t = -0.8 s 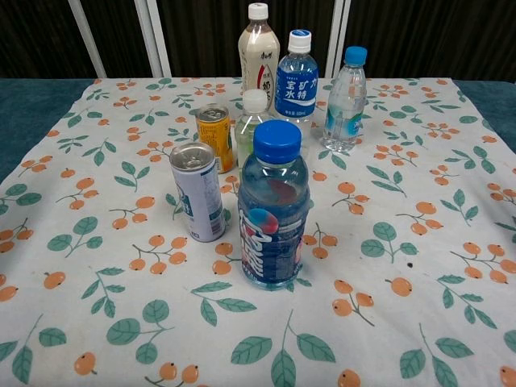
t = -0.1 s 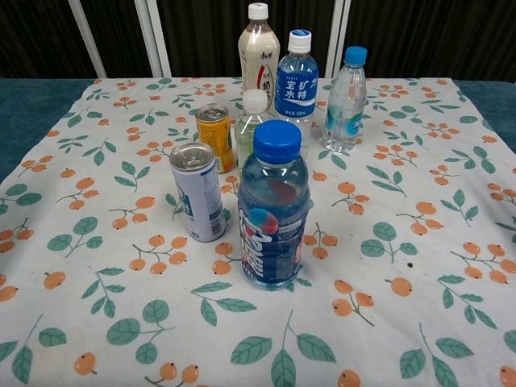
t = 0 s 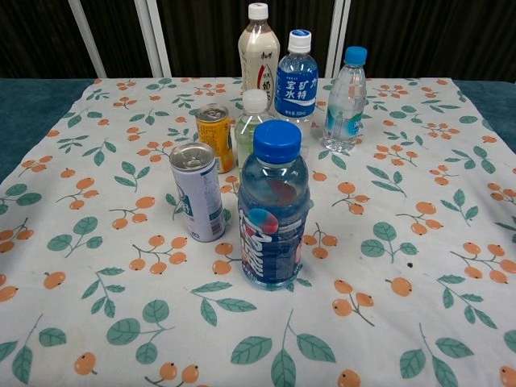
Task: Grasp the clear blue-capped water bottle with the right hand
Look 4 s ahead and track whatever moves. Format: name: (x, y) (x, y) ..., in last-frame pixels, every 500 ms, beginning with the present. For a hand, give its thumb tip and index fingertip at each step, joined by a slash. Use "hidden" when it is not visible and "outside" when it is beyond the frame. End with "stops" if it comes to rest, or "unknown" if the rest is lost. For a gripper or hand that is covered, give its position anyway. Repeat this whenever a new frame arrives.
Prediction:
clear water bottle with light blue cap: (345, 103) (345, 103) (345, 103) (345, 103) (345, 103) (345, 103) (344, 105) (342, 107) (366, 88)
right robot hand: outside outside (506, 110)/(514, 69) (450, 106)/(456, 62) (393, 106)/(400, 60) (363, 114)/(367, 71) (347, 119)/(349, 81) (338, 122)/(340, 88) (361, 105)/(365, 73)

